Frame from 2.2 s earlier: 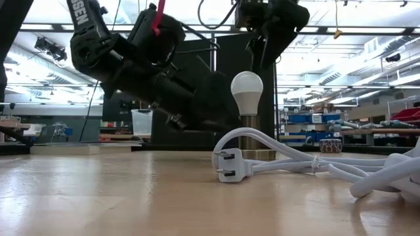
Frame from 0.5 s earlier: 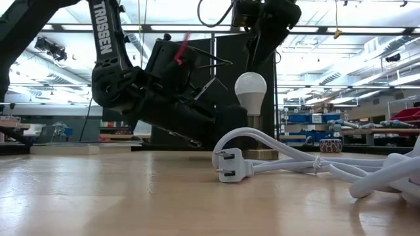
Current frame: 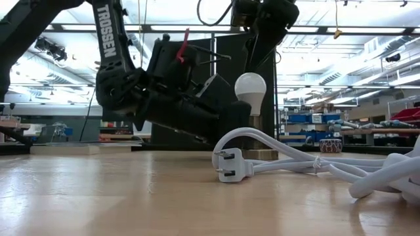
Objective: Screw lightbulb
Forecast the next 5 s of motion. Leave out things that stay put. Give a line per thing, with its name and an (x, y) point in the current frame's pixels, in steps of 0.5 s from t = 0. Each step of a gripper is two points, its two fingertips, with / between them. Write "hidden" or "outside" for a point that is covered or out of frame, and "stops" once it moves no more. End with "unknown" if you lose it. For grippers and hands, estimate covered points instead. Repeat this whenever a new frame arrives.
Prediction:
white power cord with plug and switch: (338, 167) (338, 167) (338, 167) (335, 166) (325, 164) (319, 163) stops
robot's right gripper: (253, 64)/(245, 76) (252, 64)/(245, 76) (251, 64)/(245, 76) (258, 67)/(246, 74) (263, 77)/(248, 80) (257, 80)/(243, 83) (256, 88)/(238, 89) (255, 110)/(235, 108) (255, 116)/(238, 114) (254, 116)/(243, 114) (242, 109)/(244, 113)

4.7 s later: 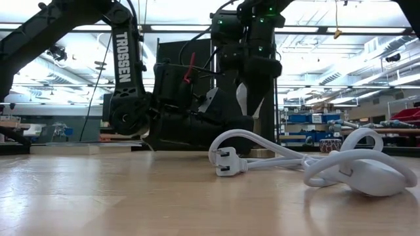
white light bulb: (250, 100) (248, 100) (245, 98) (246, 99) (247, 101) (247, 102) (251, 100) (253, 98) (254, 98) (258, 97) (257, 95)
brass lamp socket base: (253, 140) (253, 140) (250, 139) (252, 139) (254, 139) (256, 140) (262, 140) (265, 140) (265, 140) (266, 140) (261, 139)
white power cord with plug and switch: (318, 163) (318, 163) (311, 163) (312, 163) (312, 163) (313, 164) (321, 166) (326, 167) (326, 167) (327, 168) (318, 166)
robot's left gripper: (248, 142)/(260, 144) (248, 142)/(259, 144) (247, 143)/(258, 144) (247, 141)/(259, 143) (247, 142)/(259, 143) (251, 143)/(262, 144) (262, 144)/(271, 145) (262, 143)/(271, 144) (262, 143)/(271, 144) (260, 143)/(270, 144) (258, 143)/(268, 143)
robot's right gripper: (250, 114)/(244, 115) (239, 107)/(246, 112) (231, 104)/(248, 111) (234, 106)/(252, 112) (254, 100)/(261, 107) (269, 97)/(256, 102) (271, 95)/(247, 99) (267, 100)/(242, 104) (265, 112)/(243, 115) (269, 110)/(254, 114) (266, 107)/(253, 111)

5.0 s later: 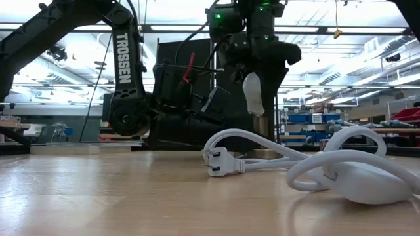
white light bulb: (257, 95) (257, 97) (256, 97) (257, 97) (255, 98) (253, 99) (251, 100) stops
robot's right gripper: (266, 107)/(253, 111) (266, 108)/(254, 113) (260, 109)/(254, 113) (255, 109)/(259, 113) (249, 109)/(260, 115) (250, 111)/(263, 118) (251, 106)/(259, 114) (266, 93)/(269, 102) (265, 97)/(255, 105) (265, 105)/(252, 113) (254, 107)/(242, 114)

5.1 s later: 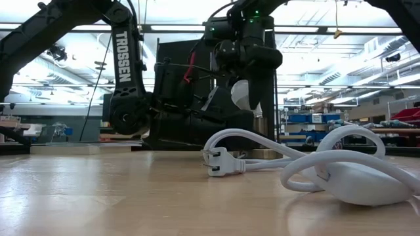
white light bulb: (248, 100) (248, 100) (253, 100) (250, 91) (253, 90) (253, 92) (254, 93) (252, 92) (251, 88) (252, 89) (253, 92)
white power cord with plug and switch: (317, 167) (316, 167) (316, 167) (314, 166) (317, 167) (320, 168) (324, 169) (335, 172) (348, 176) (345, 176) (330, 175)
robot's left gripper: (255, 145)/(265, 145) (254, 144)/(265, 144) (254, 145)/(265, 144) (252, 145)/(263, 144) (259, 142)/(269, 142) (261, 140)/(271, 140) (258, 139)/(264, 138) (259, 138)/(263, 135) stops
robot's right gripper: (254, 107)/(241, 115) (249, 110)/(238, 116) (255, 111)/(247, 115) (254, 99)/(242, 104) (257, 97)/(243, 103) (264, 108)/(247, 113) (261, 105)/(242, 109) (261, 108)/(240, 110) (262, 105)/(236, 107) (261, 101)/(237, 106) (256, 103)/(240, 112)

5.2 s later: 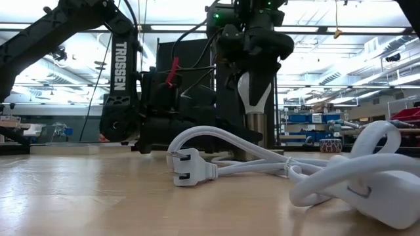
white light bulb: (254, 94) (251, 97) (249, 99) (247, 100) (246, 100) (245, 101) (248, 100) (246, 100) (247, 100) (250, 99) (255, 97)
brass lamp socket base: (257, 140) (253, 140) (249, 140) (247, 140) (245, 140) (243, 140) (245, 140) (245, 140) (245, 140) (248, 140) (255, 140)
white power cord with plug and switch: (324, 174) (313, 174) (300, 172) (294, 170) (291, 169) (287, 168) (288, 170) (288, 170) (288, 170) (290, 172) (292, 175)
robot's left gripper: (258, 138)/(262, 136) (254, 139)/(261, 138) (248, 139)/(258, 139) (246, 136)/(258, 137) (242, 135)/(255, 137) (242, 135)/(255, 137) (243, 137)/(256, 139) (243, 139)/(256, 140) (244, 140)/(257, 141) (245, 140)/(258, 141) (252, 141)/(264, 142)
robot's right gripper: (255, 108)/(243, 116) (243, 112)/(239, 119) (241, 115)/(244, 121) (233, 118)/(245, 122) (231, 119)/(247, 122) (229, 118)/(249, 122) (224, 110)/(246, 115) (220, 92)/(241, 101) (265, 63)/(275, 71) (306, 94)/(298, 102) (294, 96)/(272, 103)

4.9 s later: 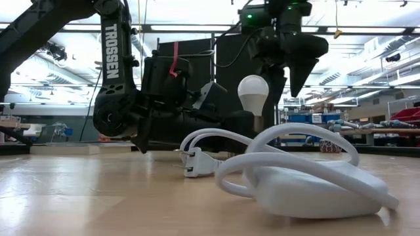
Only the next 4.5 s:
white light bulb: (253, 98) (262, 94) (264, 94) (265, 93) (266, 92) (265, 93) (265, 93) (263, 93) stops
brass lamp socket base: (253, 140) (262, 140) stops
white power cord with plug and switch: (291, 174) (299, 182) (301, 184) (304, 186) stops
robot's left gripper: (250, 141)/(262, 142) (261, 143)/(271, 144) (266, 144)/(275, 145) (266, 144)/(276, 145) (266, 143)/(276, 144) (266, 143)/(275, 144) (265, 142)/(275, 143) (264, 142)/(274, 143) (262, 142)/(273, 143) (260, 142)/(271, 143)
robot's right gripper: (294, 95)/(276, 102) (295, 96)/(263, 99) (288, 93)/(251, 92) (285, 87)/(243, 87) (283, 104)/(241, 104) (281, 111)/(246, 111) (277, 112)/(248, 112) (274, 113)/(247, 114) (267, 112)/(248, 115) (260, 112)/(251, 117)

